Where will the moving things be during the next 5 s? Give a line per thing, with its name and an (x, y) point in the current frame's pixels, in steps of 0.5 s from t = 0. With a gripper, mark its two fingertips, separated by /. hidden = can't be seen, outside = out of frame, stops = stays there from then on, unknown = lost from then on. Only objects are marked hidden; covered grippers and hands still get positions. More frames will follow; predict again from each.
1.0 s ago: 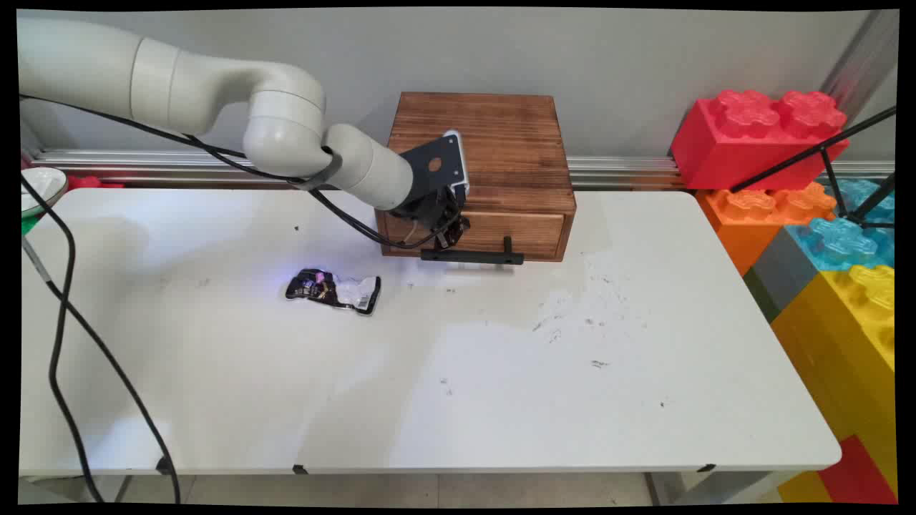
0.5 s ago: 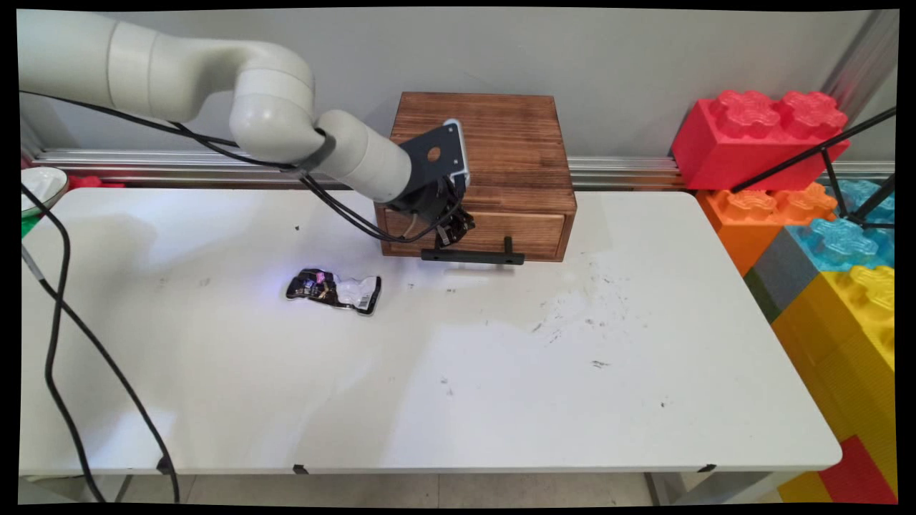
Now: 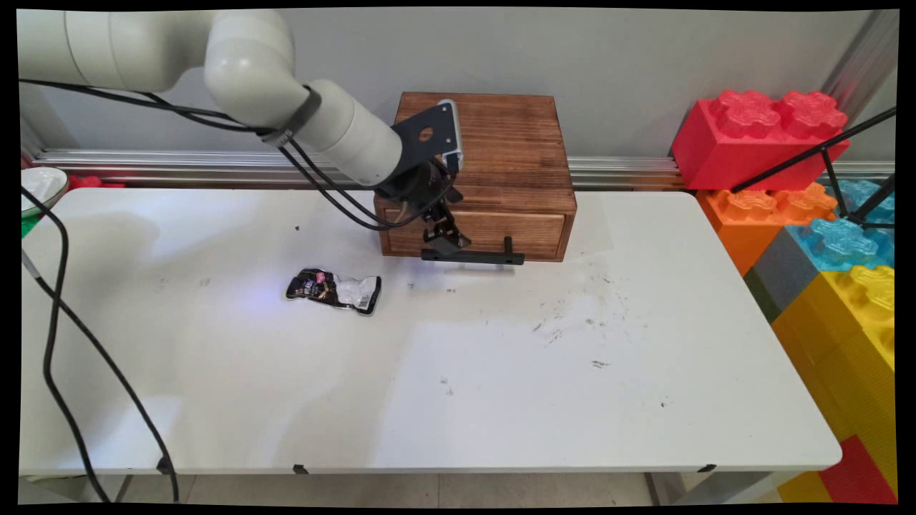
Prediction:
wooden drawer with black handle: (475, 186) (475, 186) (475, 186) (475, 186) (475, 186) (475, 186) (475, 187) (475, 189) (475, 194) (475, 204) (475, 219)
black two-finger gripper: (467, 245)/(467, 207) (453, 258)/(457, 218) (458, 269)/(462, 229) (464, 279)/(466, 237) (472, 288)/(471, 244) (476, 294)/(473, 249) (478, 300)/(475, 254) (481, 308)/(477, 258) (485, 316)/(480, 264) (487, 332)/(481, 278) (483, 354)/(477, 297)

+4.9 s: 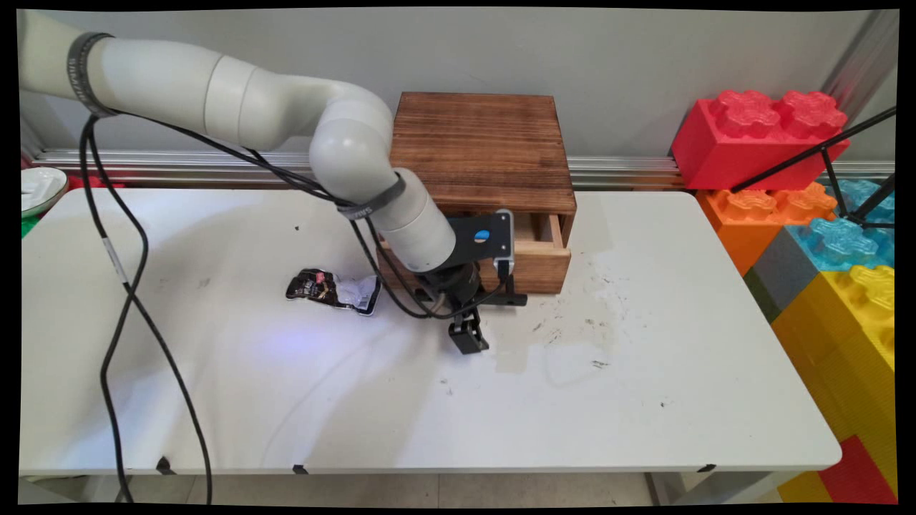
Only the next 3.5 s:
wooden drawer with black handle: (475, 215) (475, 229) (475, 241) (475, 252) (474, 262) (474, 271) (474, 281) (474, 290)
black two-finger gripper: (484, 348)/(478, 292) (480, 370)/(474, 311) (476, 390)/(471, 327) (476, 408)/(470, 342) (478, 425)/(472, 355) (480, 442)/(473, 369) (482, 460)/(474, 384) (484, 476)/(475, 398)

